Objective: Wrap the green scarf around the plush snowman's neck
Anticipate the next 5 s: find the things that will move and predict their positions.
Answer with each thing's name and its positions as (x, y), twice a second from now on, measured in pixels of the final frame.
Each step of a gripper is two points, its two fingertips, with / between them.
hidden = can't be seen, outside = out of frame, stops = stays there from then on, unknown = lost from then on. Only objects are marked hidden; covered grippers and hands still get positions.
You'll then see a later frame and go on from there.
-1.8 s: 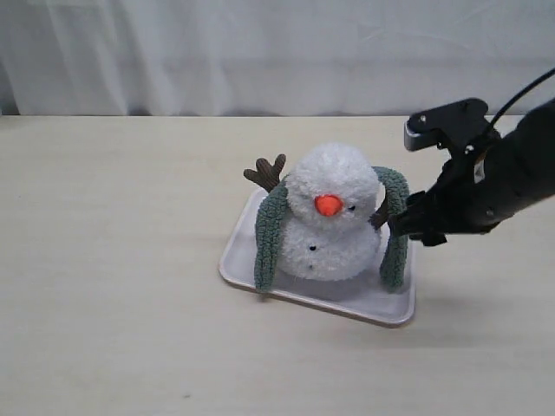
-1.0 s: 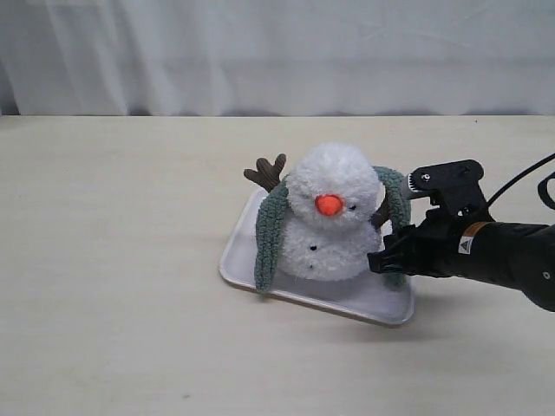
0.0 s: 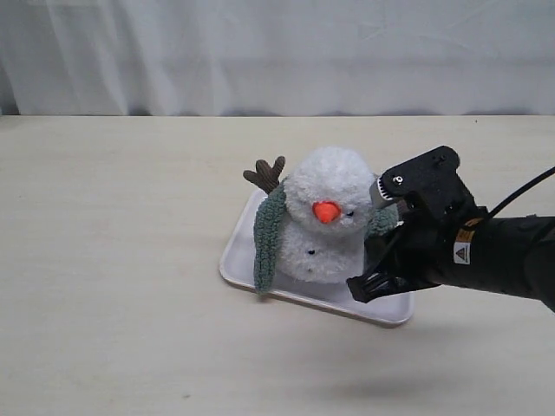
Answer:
robot's right gripper: (370, 247)/(374, 245) (369, 276)/(373, 274) (363, 273)/(366, 271) (363, 274)/(366, 273) (364, 280)/(368, 280) (342, 264)/(362, 270) (338, 288)/(363, 300) (331, 282)/(355, 296) (303, 296)/(331, 301) (175, 341)/(209, 325) (226, 254)/(259, 232)

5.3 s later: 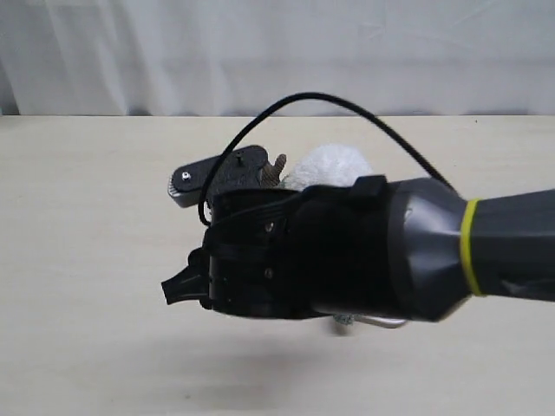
green scarf: (319, 241) (319, 241) (319, 241) (320, 239) (320, 238) (322, 239) (326, 244) (331, 251) stops
robot's right gripper: (222, 273)/(283, 251) (229, 296)/(282, 281) (240, 297)/(289, 282) (239, 271)/(285, 262) (255, 264)/(264, 261) (262, 257)/(265, 255) (323, 268)/(326, 265) (324, 298)/(326, 295) (303, 307)/(320, 294) (292, 325)/(337, 291) (290, 318)/(342, 308)

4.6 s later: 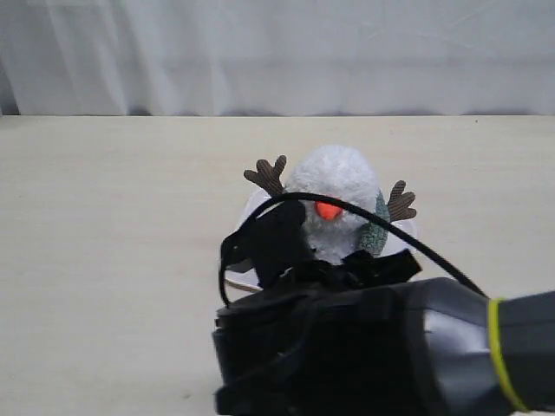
green scarf: (331, 248) (332, 247) (332, 247) (333, 246) (334, 249) (335, 254) (336, 259) (329, 252) stops
robot's right gripper: (314, 310)/(362, 281) (292, 316)/(343, 306) (308, 293)/(358, 294) (306, 301)/(353, 300) (295, 297)/(299, 296) (302, 318)/(306, 317) (310, 341)/(314, 339) (279, 301)/(332, 291) (349, 297)/(409, 290) (351, 294)/(397, 287) (341, 300)/(349, 299)

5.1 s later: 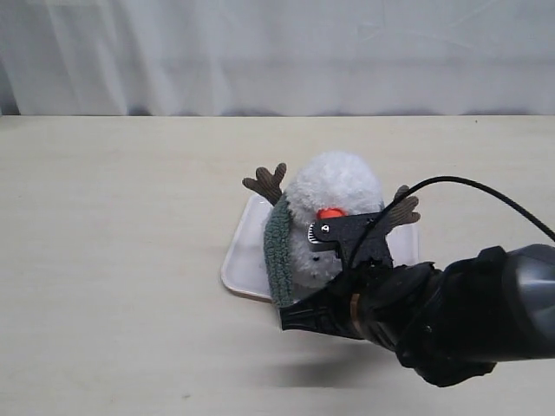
green scarf: (324, 250) (317, 250) (315, 245) (317, 235) (317, 238) (330, 249) (338, 253) stops
white plush snowman: (330, 220) (328, 223) (328, 220) (333, 208) (333, 211) (335, 217) stops
robot's right gripper: (332, 300)/(336, 299) (292, 297)/(296, 296) (249, 306)/(297, 298) (259, 291)/(305, 286) (280, 290)/(284, 289) (318, 320)/(322, 319) (325, 325)/(331, 323) (323, 310)/(386, 295) (325, 322)/(395, 305) (397, 281)/(422, 272) outside

